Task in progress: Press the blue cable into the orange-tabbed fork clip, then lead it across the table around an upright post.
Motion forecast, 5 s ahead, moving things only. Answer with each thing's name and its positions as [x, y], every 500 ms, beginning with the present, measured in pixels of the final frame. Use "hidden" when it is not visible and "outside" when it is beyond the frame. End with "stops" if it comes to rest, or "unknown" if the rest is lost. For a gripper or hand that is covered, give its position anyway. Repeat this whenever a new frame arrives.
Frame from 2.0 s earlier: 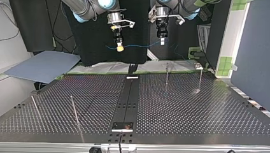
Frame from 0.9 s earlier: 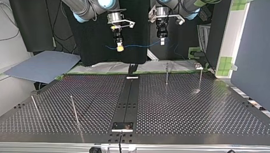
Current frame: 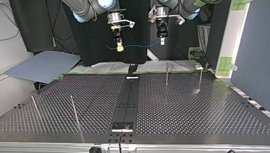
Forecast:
blue cable: [154, 44] [154, 44] [154, 44] [154, 44] [154, 44] [154, 44] [156, 42] [159, 39] [159, 39] [159, 39] [157, 35]
robot's left gripper: [163, 44] [163, 44] [163, 44] [163, 44] [163, 44] [163, 44] [164, 42] [165, 40] [165, 40] [165, 40] [170, 36]
robot's right gripper: [121, 49] [121, 49] [121, 49] [121, 49] [121, 49] [121, 49] [123, 47] [127, 41] [127, 41] [127, 41] [115, 48]

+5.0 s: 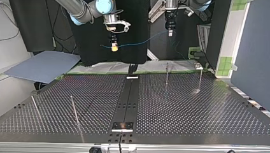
blue cable: [157, 35] [157, 40] [162, 44] [161, 46] [161, 48] [160, 49] [158, 52] [156, 56] [155, 59] stops
robot's left gripper: [170, 36] [172, 38] [172, 44] [177, 45] [176, 47] [175, 52] [175, 49] [173, 57] [174, 61] [174, 62] [174, 64]
robot's right gripper: [115, 48] [120, 53] [128, 51] [128, 50] [129, 49] [130, 51] [127, 56] [125, 57] [124, 59] stops

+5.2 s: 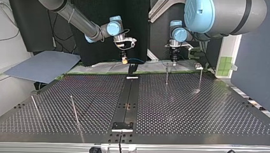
blue cable: [156, 62] [156, 63] [156, 64] stops
robot's left gripper: [175, 65] [175, 68] [176, 71] [177, 73] [177, 74] [179, 71] [175, 63] [175, 60] [174, 59] [173, 59] [170, 61]
robot's right gripper: [125, 61] [126, 60] [125, 63] [122, 68] [120, 70] stops

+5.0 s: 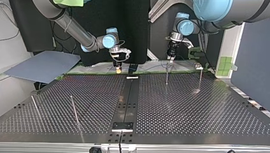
robot's left gripper: [170, 61] [171, 61] [171, 60] [170, 60] [166, 61] [162, 62] [159, 66] [158, 69] [159, 69] [158, 71] [157, 72]

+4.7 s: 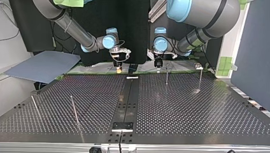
blue cable: [154, 68] [153, 69] [153, 70] [153, 70] [152, 70] [152, 72] [150, 74] [149, 80] [147, 88] [145, 97] [140, 105]
robot's left gripper: [158, 71] [156, 72] [156, 73] [156, 73] [156, 72] [155, 73] [152, 76] [152, 83] [152, 94] [152, 101] [148, 109]
robot's right gripper: [120, 70] [119, 71] [119, 71] [119, 71] [119, 71] [118, 74] [117, 78] [113, 85] [108, 94] [97, 104] [85, 107]

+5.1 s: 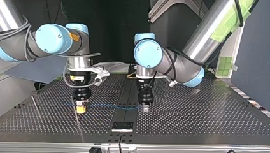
blue cable: [139, 106] [131, 112] [122, 109] [116, 110] [110, 109] [108, 108] [108, 107] [109, 106] [110, 102] [112, 101] [113, 100]
robot's left gripper: [146, 111] [136, 117] [124, 114] [114, 115] [104, 119] [97, 120] [94, 126] [97, 116] [98, 111] [99, 110] [101, 108]
robot's right gripper: [83, 107] [71, 110] [61, 112] [50, 113] [41, 114] [33, 113] [35, 112] [41, 109] [46, 104] [58, 96] [64, 90]

